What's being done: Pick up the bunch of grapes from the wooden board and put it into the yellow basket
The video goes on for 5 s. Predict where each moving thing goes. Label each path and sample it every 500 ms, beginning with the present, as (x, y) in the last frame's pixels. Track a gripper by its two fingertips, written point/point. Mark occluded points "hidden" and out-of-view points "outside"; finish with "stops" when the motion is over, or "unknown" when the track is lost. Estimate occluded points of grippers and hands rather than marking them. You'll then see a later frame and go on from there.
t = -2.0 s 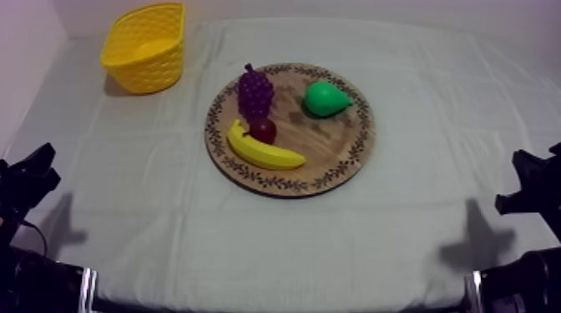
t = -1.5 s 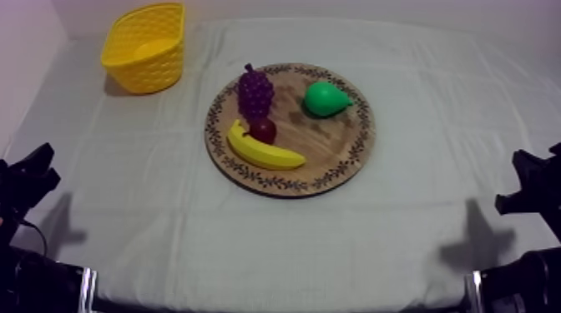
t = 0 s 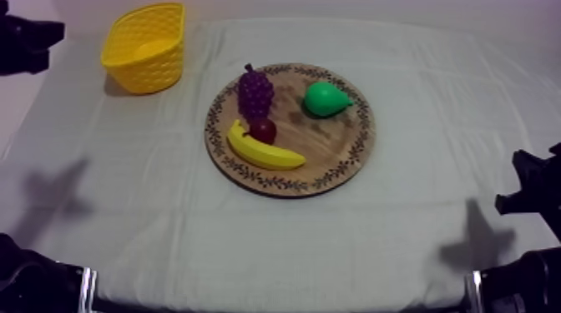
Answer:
robot's left gripper: (59, 38)/(59, 38) (113, 22)/(113, 22) (176, 23)/(176, 23) (218, 2)/(218, 2) (233, 28)/(233, 28) (245, 27)/(245, 27) (241, 48)/(243, 48) (217, 56)/(256, 50) (211, 58)/(266, 52) (222, 80)/(274, 77) (234, 92)/(285, 90)

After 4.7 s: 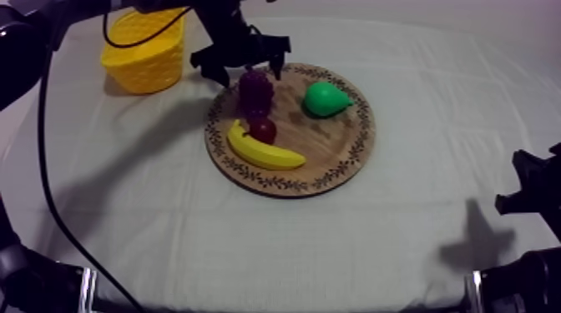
purple bunch of grapes: (255, 94) (255, 94) (255, 94) (257, 94) (259, 94) (261, 84) (252, 63) (205, 49) (125, 42) (114, 16) (137, 12)
dark red cherry: (262, 131) (262, 131) (262, 131) (263, 131) (264, 132) (288, 138) (307, 143) (302, 139) (298, 131) (303, 137) (294, 139)
robot's left gripper: (227, 84)/(278, 82) (233, 99)/(283, 95) (234, 99)/(284, 96) (242, 98)/(278, 96) (245, 100)/(273, 98) (247, 90)/(274, 88) (240, 62)/(270, 64) (184, 35)/(215, 34) (109, 48)/(135, 41) (100, 23)/(124, 14) (126, 20)/(148, 13)

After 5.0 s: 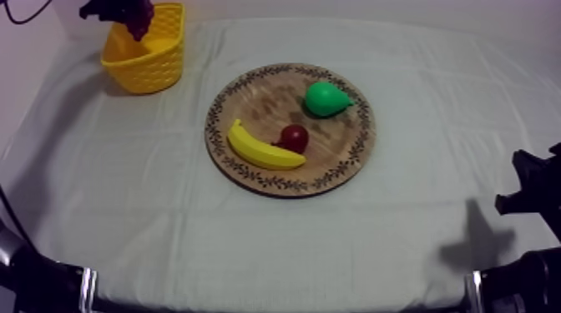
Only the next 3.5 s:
purple bunch of grapes: (137, 12) (142, 33) (149, 54) (153, 59) stops
robot's left gripper: (126, 20)/(148, 13) (128, 27)/(152, 19) (114, 28)/(158, 14) (102, 31)/(137, 20) (76, 61)/(91, 58) (71, 134)/(73, 135) (65, 158)/(65, 158) (53, 156)/(53, 156)

